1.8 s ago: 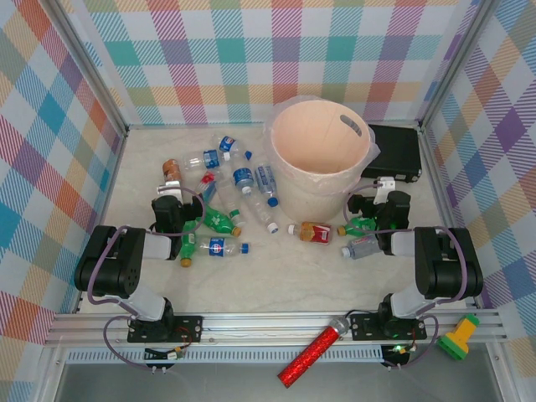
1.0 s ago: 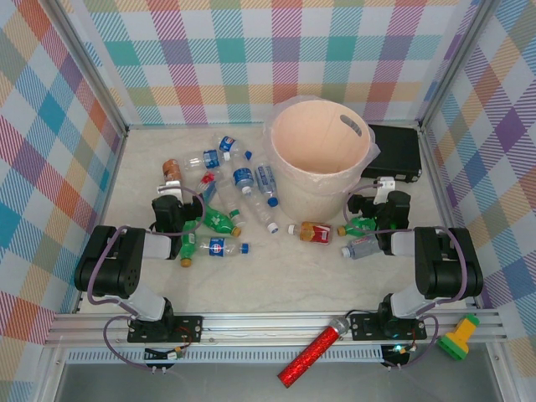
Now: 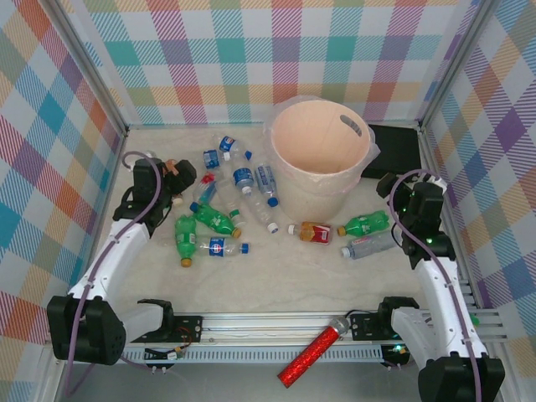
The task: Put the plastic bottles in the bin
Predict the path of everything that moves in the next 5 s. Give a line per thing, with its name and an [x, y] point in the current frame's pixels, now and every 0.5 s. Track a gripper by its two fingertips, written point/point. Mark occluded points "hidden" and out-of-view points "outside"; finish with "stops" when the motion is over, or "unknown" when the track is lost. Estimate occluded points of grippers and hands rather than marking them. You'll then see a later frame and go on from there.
clear bottle with white cap: [369, 245] [369, 245] [369, 245] [370, 246] [373, 246] [376, 247] [396, 209] [364, 148] hidden hidden hidden
robot's left gripper: [163, 185]/[187, 168] [217, 195]/[244, 189] [221, 198]/[245, 194] [221, 198]/[246, 194] [222, 199]/[246, 195] [221, 199]/[246, 196] [217, 197]/[242, 192] [208, 193]/[234, 188] [192, 199]/[219, 194] [188, 200]/[216, 195] [184, 201]/[213, 194]
robot's right gripper: [389, 180]/[412, 199] [370, 206]/[393, 227] [366, 233]/[382, 250] [369, 237]/[383, 255] [367, 241]/[379, 260] [376, 236]/[385, 250] [394, 198]/[404, 211] [376, 135]/[388, 143] [310, 121]/[327, 117] [305, 133]/[323, 128] [301, 136]/[335, 126]

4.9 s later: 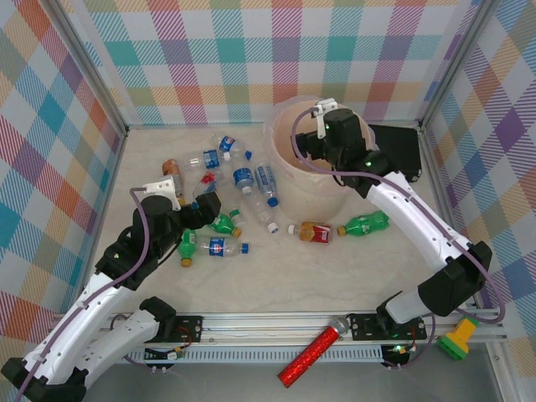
clear Pepsi bottle with blue cap: [221, 247] [221, 247] [221, 247] [221, 247] [223, 245] [224, 245] [219, 214] [215, 183] [236, 134] [284, 120] [299, 122]
robot's left gripper: [185, 200]/[214, 194] [179, 215]/[209, 204] [181, 235]/[208, 221] [196, 251]/[210, 229] [205, 255]/[216, 233] [210, 254]/[220, 233] [208, 247]/[214, 233] [196, 206]/[205, 193] [219, 127]/[233, 118] [281, 102]/[299, 105] [291, 111]/[309, 117]
robot's right gripper: [299, 136]/[333, 126] [306, 136]/[341, 128] [312, 166]/[342, 160] [313, 177]/[342, 167] [300, 196]/[322, 180] [299, 197]/[320, 181] [300, 196]/[321, 180] [300, 193]/[322, 178] [307, 193]/[330, 178] [309, 195]/[332, 180] [311, 196]/[334, 181]

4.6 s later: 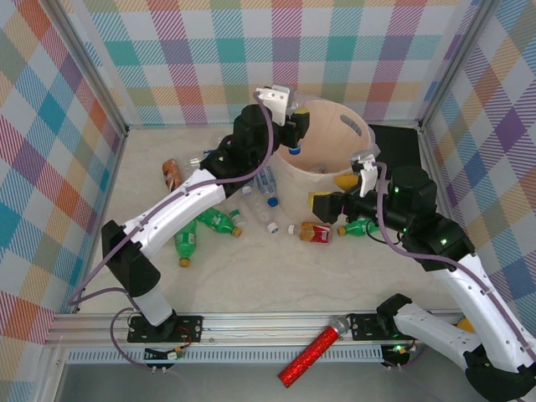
robot's left gripper: [286, 107]/[304, 111] [291, 111]/[310, 118] [276, 113]/[310, 124] [234, 145]/[269, 147] [186, 203]/[218, 195] [172, 238]/[202, 225] [167, 251]/[194, 234] [180, 252]/[205, 235] [186, 249]/[211, 233] [181, 244]/[204, 230] [180, 246]/[201, 235]
robot's right gripper: [310, 195]/[334, 180] [311, 196]/[334, 182] [310, 196]/[334, 182] [304, 196]/[326, 182] [286, 190]/[306, 179] [276, 196]/[294, 182] [277, 197]/[295, 182] [267, 199]/[286, 184] [263, 199]/[282, 183] [271, 201]/[291, 183] [272, 203]/[291, 185]

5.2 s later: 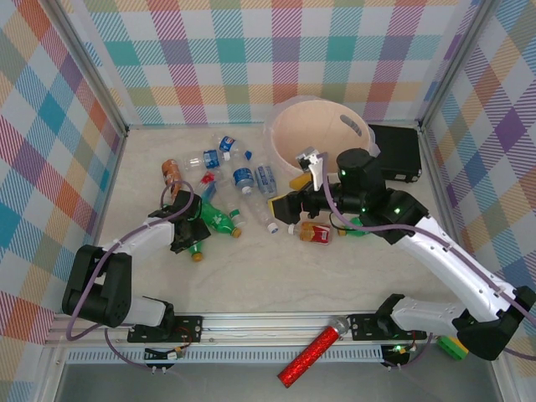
green bottle with yellow cap: [192, 234] [190, 234] [195, 209] [200, 183] [230, 157] [278, 129] [305, 116] [307, 128] [310, 169] hidden hidden
robot's left gripper: [184, 243]/[201, 234] [183, 240]/[198, 231] [178, 221]/[194, 213] [187, 196]/[204, 191] [223, 158]/[240, 157] [274, 130]/[291, 131] [302, 117]/[319, 119] [298, 120]/[319, 122] [279, 122]/[311, 125] [237, 150]/[269, 150] [192, 182]/[222, 173]
robot's right gripper: [270, 203]/[289, 185] [268, 201]/[288, 184] [267, 200]/[287, 184] [270, 197]/[291, 181] [276, 195]/[299, 179] [305, 194]/[333, 179] [314, 195]/[342, 180] [313, 196]/[341, 182] [306, 197]/[334, 182] [292, 191]/[319, 178] [276, 188]/[301, 174]

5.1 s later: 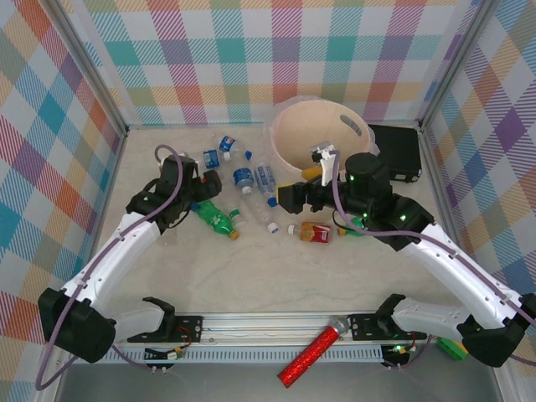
clear bottle with green neck label: [166, 223] [166, 223] [166, 223] [168, 222] [171, 222] [171, 222] [169, 219] [169, 204] [197, 191] [240, 183] [250, 187]
robot's left gripper: [181, 190]/[211, 180] [153, 221]/[177, 202] [148, 232]/[168, 209] [163, 230]/[180, 207] [161, 237]/[180, 216] [164, 237]/[182, 221] [167, 236]/[180, 224] [164, 221]/[179, 209] [186, 196]/[207, 193] [227, 195]/[247, 202] [238, 200]/[256, 210]
robot's right gripper: [277, 188]/[301, 174] [281, 190]/[305, 175] [284, 195]/[308, 179] [284, 198]/[308, 183] [286, 198]/[310, 183] [290, 201]/[314, 186] [292, 202]/[316, 185] [290, 201]/[314, 185] [281, 183]/[305, 170] [264, 178]/[280, 169] [253, 177]/[264, 171]

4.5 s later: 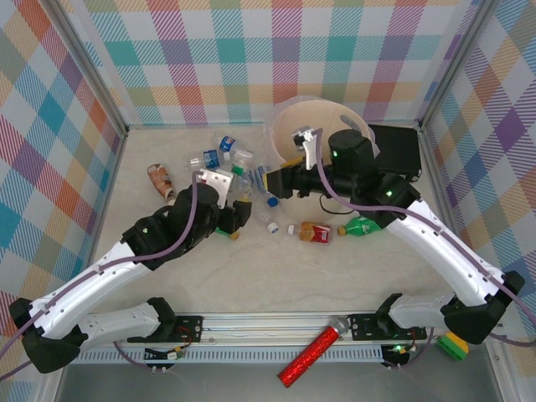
clear bottle with green neck label: [240, 183] [250, 187] [263, 186] [289, 162] [316, 138] [326, 130] [303, 156] [296, 155] stops
robot's left gripper: [226, 195]/[246, 202] [238, 200]/[256, 210] [241, 202]/[259, 213] [233, 195]/[263, 213] [218, 195]/[250, 209] [214, 199]/[246, 212] [206, 204]/[238, 215] [196, 202]/[231, 206] [171, 197]/[204, 187] [161, 206]/[187, 190] [161, 202]/[180, 191]
robot's right gripper: [264, 178]/[281, 169] [253, 177]/[264, 172] [248, 172]/[257, 169] [259, 164]/[267, 162] [311, 122]/[325, 119] [328, 103]/[341, 102] [305, 107]/[340, 102] [300, 120]/[334, 117] [290, 125]/[319, 118] [273, 157]/[293, 144] [272, 156]/[291, 142]

